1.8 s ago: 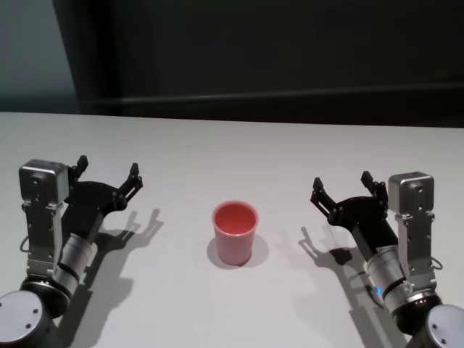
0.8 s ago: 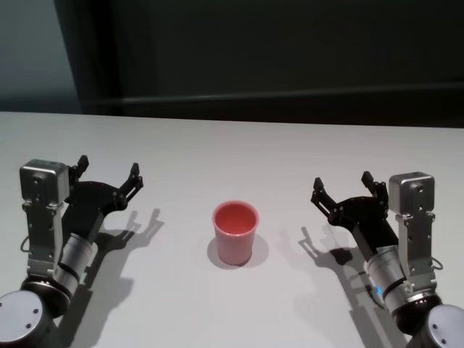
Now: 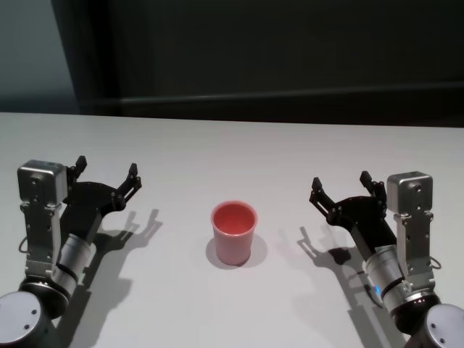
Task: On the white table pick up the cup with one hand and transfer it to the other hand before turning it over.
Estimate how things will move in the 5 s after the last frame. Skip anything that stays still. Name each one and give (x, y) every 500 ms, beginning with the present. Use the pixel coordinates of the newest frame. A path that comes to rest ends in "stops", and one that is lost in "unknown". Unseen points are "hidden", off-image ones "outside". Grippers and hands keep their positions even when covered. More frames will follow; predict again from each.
robot's left gripper: (108, 168) (108, 168) (108, 168) (108, 168) (108, 168) (109, 171) (113, 166) (126, 151) (140, 154) (163, 156) (189, 177)

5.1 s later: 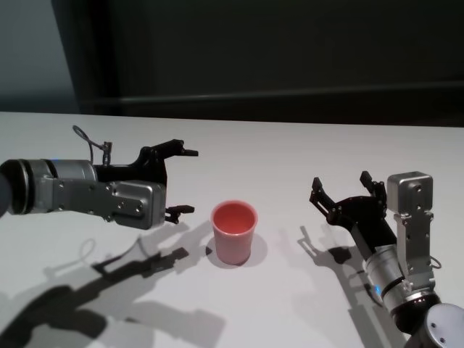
robot's left gripper: (191, 180) (200, 202) (210, 218) (219, 222) (220, 237) (222, 235) (221, 236) (220, 231) (221, 237) (221, 238) (225, 236)

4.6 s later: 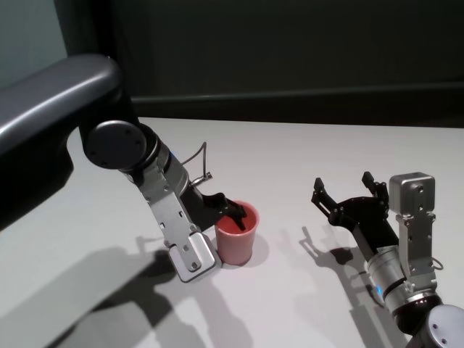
pink plastic cup: (235, 232) (233, 232) (232, 233) (232, 231) (237, 225) (242, 218) (248, 206) (254, 174) (259, 151) (261, 142) (265, 136)
robot's left gripper: (221, 238) (226, 235) (224, 236) (220, 241) (220, 242) (228, 238) (232, 224) (244, 196) (250, 171) (252, 161) (263, 155)

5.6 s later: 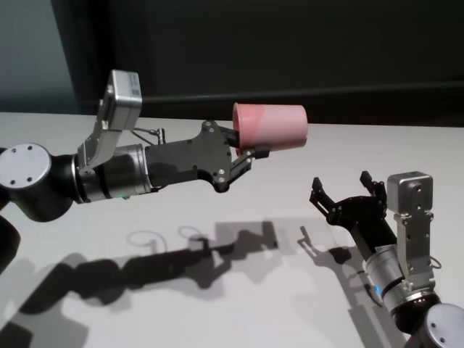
pink plastic cup: (269, 128) (268, 125) (266, 120) stops
robot's left gripper: (263, 150) (261, 150) (256, 144) stops
robot's right gripper: (341, 182) (341, 182) (341, 182) (341, 182) (341, 182) (341, 182) (341, 178) (346, 169) (340, 152) (336, 141) (327, 137)

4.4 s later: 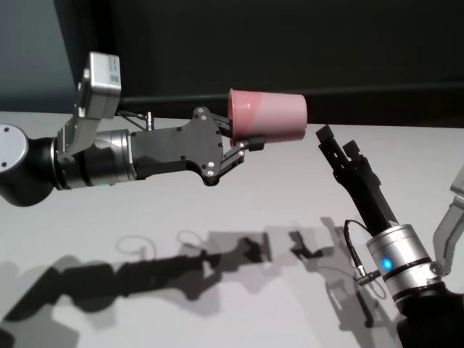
robot's right gripper: (336, 142) (334, 136) (321, 137) (324, 137) (328, 138) (335, 149) (339, 148) (337, 140) (320, 133) (311, 128) (306, 129)

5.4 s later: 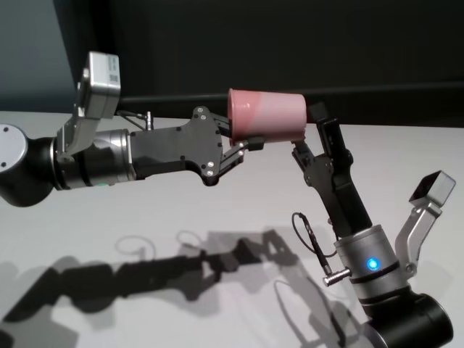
robot's right gripper: (305, 127) (307, 124) (300, 119) (295, 117) (293, 120) stops

